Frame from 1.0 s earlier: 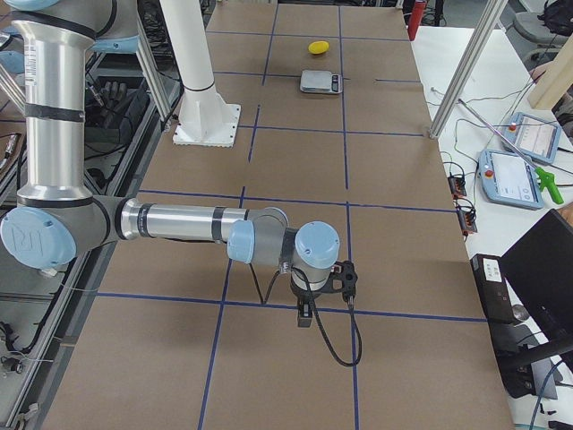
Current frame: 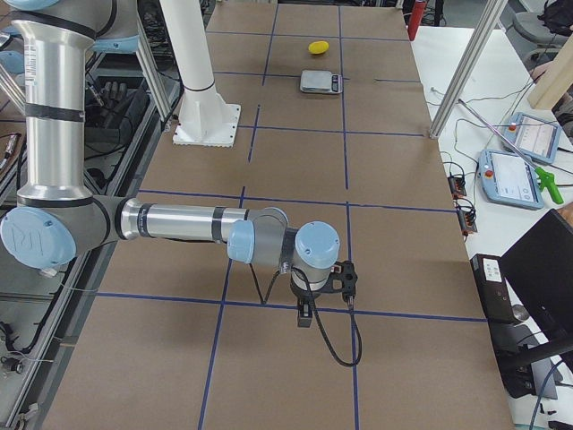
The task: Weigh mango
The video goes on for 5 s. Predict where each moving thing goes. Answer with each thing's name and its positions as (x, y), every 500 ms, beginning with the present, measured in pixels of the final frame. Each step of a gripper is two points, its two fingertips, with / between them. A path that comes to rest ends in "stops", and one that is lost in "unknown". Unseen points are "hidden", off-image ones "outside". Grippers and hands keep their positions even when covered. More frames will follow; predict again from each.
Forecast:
yellow mango: (319, 47) (319, 47) (319, 47) (319, 47) (322, 50) (325, 52) (326, 57) (320, 67) (316, 73) stops
right gripper: outside outside (323, 38)/(323, 32) (320, 49)/(320, 45) (323, 52)/(323, 47) (326, 55)/(326, 50) (327, 60)/(327, 55) (321, 70)/(321, 65) (318, 77)/(318, 72) (325, 60)/(325, 54) (333, 38)/(333, 33)

